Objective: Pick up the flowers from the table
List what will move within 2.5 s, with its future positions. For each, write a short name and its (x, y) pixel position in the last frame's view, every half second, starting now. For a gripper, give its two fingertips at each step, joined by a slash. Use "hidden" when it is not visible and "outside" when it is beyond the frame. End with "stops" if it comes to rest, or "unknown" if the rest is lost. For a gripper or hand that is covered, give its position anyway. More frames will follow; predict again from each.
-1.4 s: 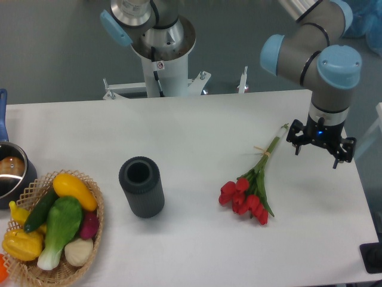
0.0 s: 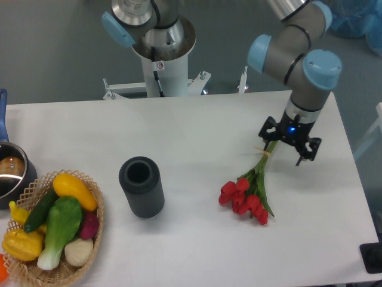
bunch of red tulips: (252, 183) (252, 183) (252, 183) (260, 183) (276, 181) (298, 178)
gripper: (297, 162)/(268, 148) (267, 175)/(239, 159) (253, 190)/(229, 174) (245, 182)/(245, 182) (272, 173)/(272, 173) (295, 167)/(295, 167)

